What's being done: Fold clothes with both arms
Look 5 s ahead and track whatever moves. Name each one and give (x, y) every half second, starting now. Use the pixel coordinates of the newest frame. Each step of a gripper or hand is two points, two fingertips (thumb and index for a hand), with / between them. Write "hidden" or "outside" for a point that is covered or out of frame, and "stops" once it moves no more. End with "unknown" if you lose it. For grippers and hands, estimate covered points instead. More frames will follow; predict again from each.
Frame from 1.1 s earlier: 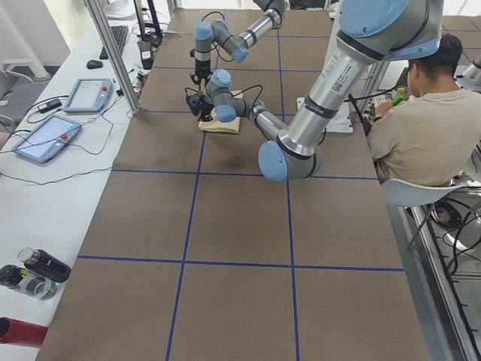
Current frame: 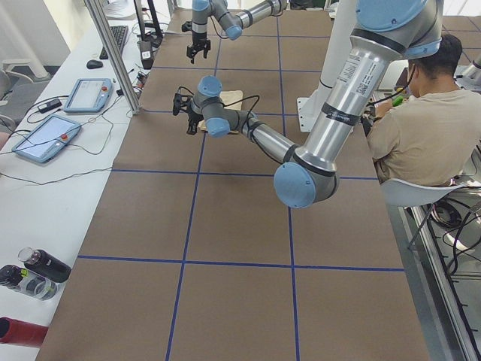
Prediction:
robot's left gripper: (189, 132)/(190, 121) (185, 163)/(191, 152) (180, 223)/(192, 211) (188, 248)/(203, 230) (200, 240)/(213, 216) (200, 237)/(212, 214) (198, 237)/(210, 214) (202, 247)/(212, 222) (205, 249)/(214, 224) stops
robot's right gripper: (193, 64)/(205, 59) (207, 35)/(213, 29) (225, 9)/(226, 2) (231, 2)/outside (234, 4)/outside (236, 6)/outside stops

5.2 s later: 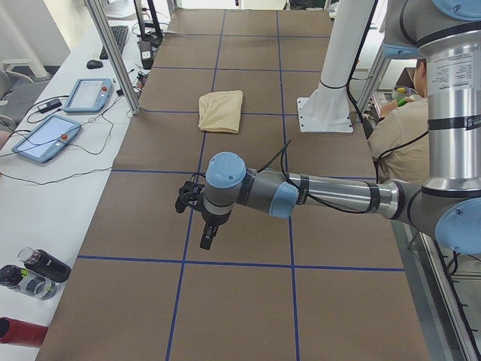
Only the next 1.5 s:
human hand on the left: (397, 105)/(397, 101) (399, 108)/(398, 103) (401, 111)/(399, 105) (403, 113)/(400, 107)

